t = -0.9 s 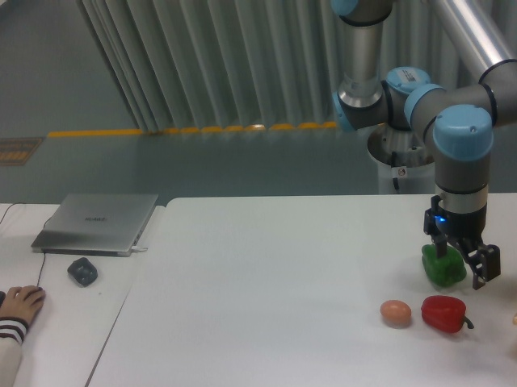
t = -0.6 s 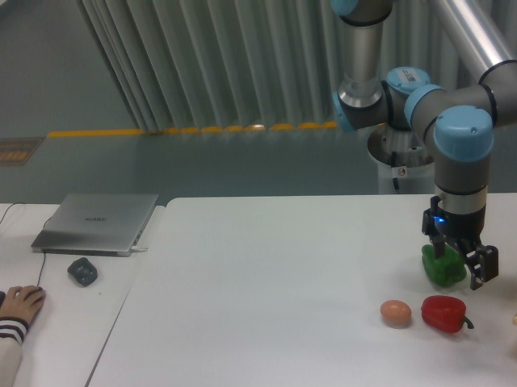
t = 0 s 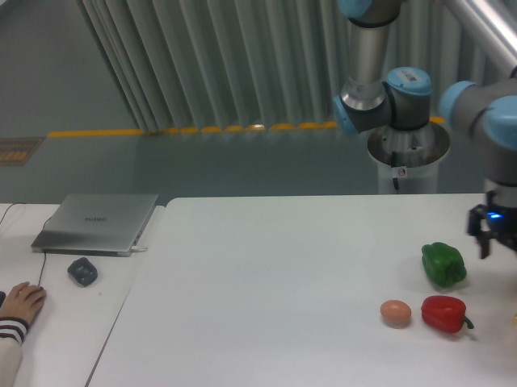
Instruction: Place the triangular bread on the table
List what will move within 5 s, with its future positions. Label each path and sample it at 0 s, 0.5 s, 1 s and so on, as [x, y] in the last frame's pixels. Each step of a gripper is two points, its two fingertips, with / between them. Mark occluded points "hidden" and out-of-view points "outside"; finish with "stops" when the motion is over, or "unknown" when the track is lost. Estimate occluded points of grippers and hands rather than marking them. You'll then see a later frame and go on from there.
gripper: outside/[477, 257] outside outside outside outside outside outside outside outside outside outside

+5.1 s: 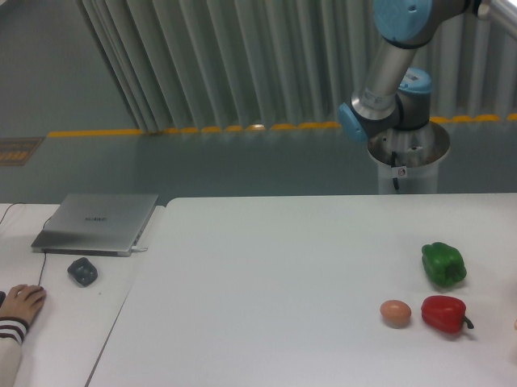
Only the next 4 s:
triangular bread: hidden hidden [496, 299] [450, 329] [432, 341] [419, 352] [394, 355] stops
gripper: outside outside [508, 288]/[500, 285] [456, 321]/[449, 319] [444, 334]/[435, 330] [449, 341]/[418, 329] [467, 339]/[416, 321] [503, 331]/[450, 314] outside/[482, 279]

